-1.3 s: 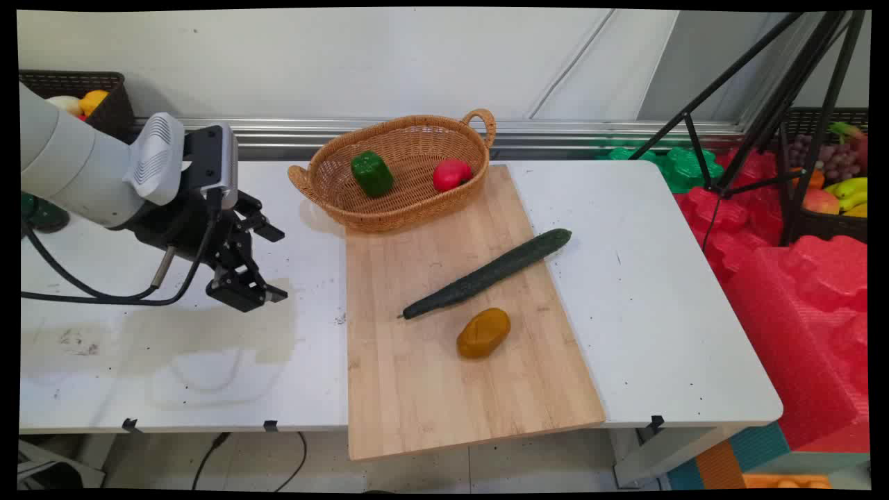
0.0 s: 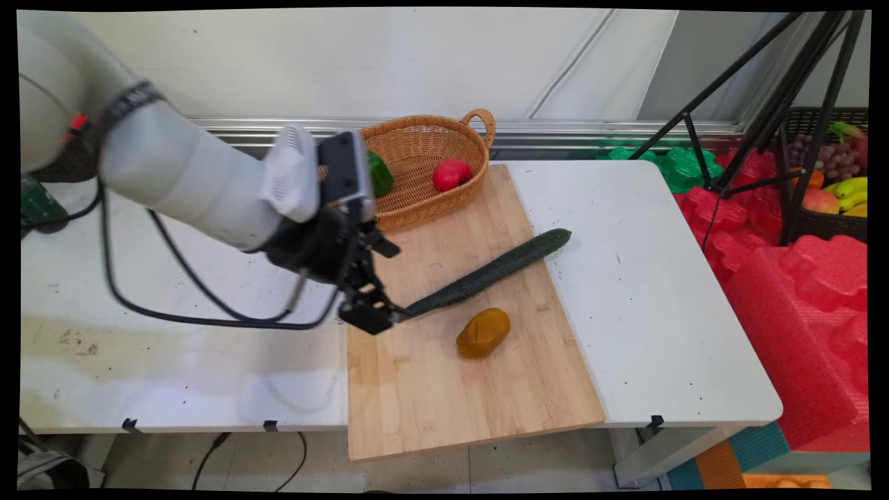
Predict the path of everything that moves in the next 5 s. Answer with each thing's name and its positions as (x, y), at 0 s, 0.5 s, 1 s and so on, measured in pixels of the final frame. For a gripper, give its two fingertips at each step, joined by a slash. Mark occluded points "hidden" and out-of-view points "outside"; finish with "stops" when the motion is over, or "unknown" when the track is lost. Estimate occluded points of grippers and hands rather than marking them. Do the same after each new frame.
yellow-brown potato: (483, 333) (483, 333) (484, 333) (488, 331) (492, 329) (497, 318) (503, 269) (501, 202) (467, 132) (430, 117) (411, 136)
black robot gripper: (399, 250)/(406, 314) (437, 273)/(446, 330) (472, 294)/(481, 345) (477, 301)/(487, 345) (483, 307)/(493, 345) (488, 303)/(498, 336) (493, 254)/(504, 289) (491, 190)/(503, 223) (458, 124)/(470, 153) (422, 110)/(433, 135) (403, 129)/(414, 151)

